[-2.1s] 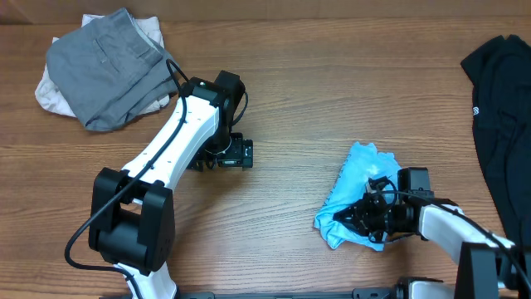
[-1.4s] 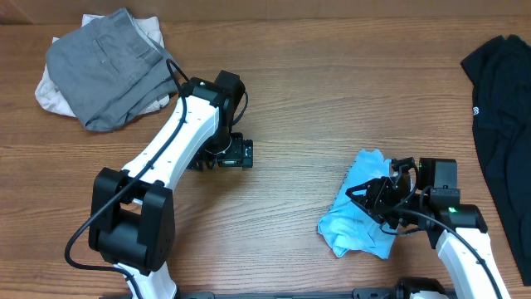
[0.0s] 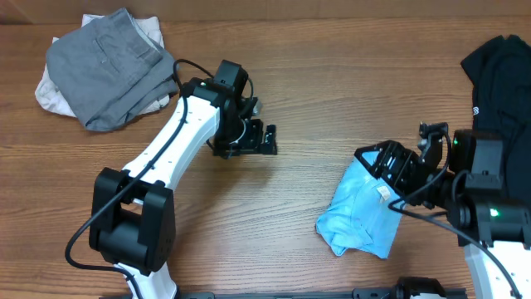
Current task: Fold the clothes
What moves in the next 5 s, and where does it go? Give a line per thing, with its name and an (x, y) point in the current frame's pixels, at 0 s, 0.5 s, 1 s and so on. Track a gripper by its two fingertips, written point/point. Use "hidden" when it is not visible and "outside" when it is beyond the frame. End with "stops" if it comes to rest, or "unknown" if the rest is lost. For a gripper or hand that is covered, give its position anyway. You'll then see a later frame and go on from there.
light blue garment: (362, 208) (362, 208) (362, 208) (362, 208) (361, 203) (359, 196) (354, 185) (296, 146) (237, 106) (185, 71) (155, 57)
robot's left gripper: (244, 153)/(279, 151) (300, 170)/(329, 170) (331, 186)/(354, 187) (342, 194)/(363, 196) (348, 196)/(363, 198) (358, 192)/(359, 192) (338, 173)/(339, 173) (251, 126)/(252, 126) (202, 106)/(203, 106) (168, 51)/(170, 51) (142, 47)/(143, 46)
robot's right gripper: (356, 156)/(381, 174) (356, 163)/(382, 179) stops

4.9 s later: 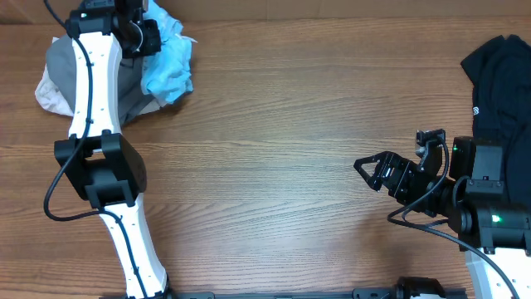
light blue garment: (166, 55) (109, 64) (98, 79) stops
robot's left gripper: (151, 45)/(153, 45) (83, 66)/(85, 65) (60, 92)/(94, 74) (73, 50)/(79, 45) (105, 55)/(105, 55) (140, 70)/(140, 70) (134, 42)/(134, 42) (89, 28)/(89, 28) (102, 63)/(102, 63) (101, 58)/(101, 58) (91, 59)/(91, 59)
robot's right gripper: (356, 165)/(383, 179) (356, 165)/(383, 180) (356, 165)/(383, 179) (356, 166)/(383, 180) (356, 165)/(383, 180) (355, 165)/(383, 180) (353, 164)/(380, 180) (346, 163)/(374, 176) (346, 162)/(374, 175) (345, 163)/(372, 176) (345, 166)/(371, 180)

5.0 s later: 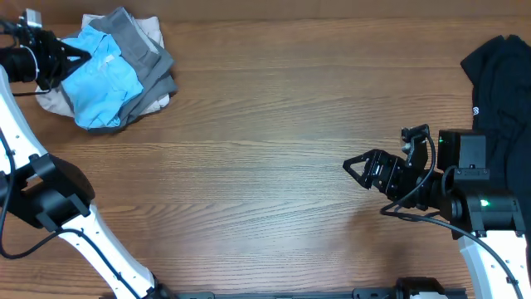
robot's left gripper: (91, 59)/(91, 59) (123, 102)/(123, 101) (123, 98)/(125, 95) (125, 56)/(135, 43) (122, 56)/(155, 61) (168, 190)/(214, 239) (171, 282)/outside (165, 280)/outside stops
robot's right gripper: (345, 166)/(371, 180) (344, 167)/(372, 180) (344, 167)/(372, 179) (343, 160)/(367, 171) (354, 203)/(376, 206) (364, 238)/(382, 240) (367, 245)/(390, 251) (369, 241)/(391, 247) (369, 241)/(391, 247) (395, 215)/(424, 229) (382, 178)/(417, 178)

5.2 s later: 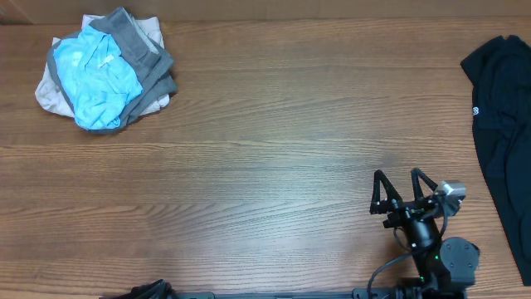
robot's left gripper: (164, 279)/outside (164, 279)/outside (164, 279)/outside (164, 279)/outside (163, 279)/outside (157, 244)/(210, 278) (156, 189)/(201, 203) (148, 173)/(192, 176) (147, 175)/(191, 177) (138, 171)/(184, 173) (141, 175)/(186, 176)

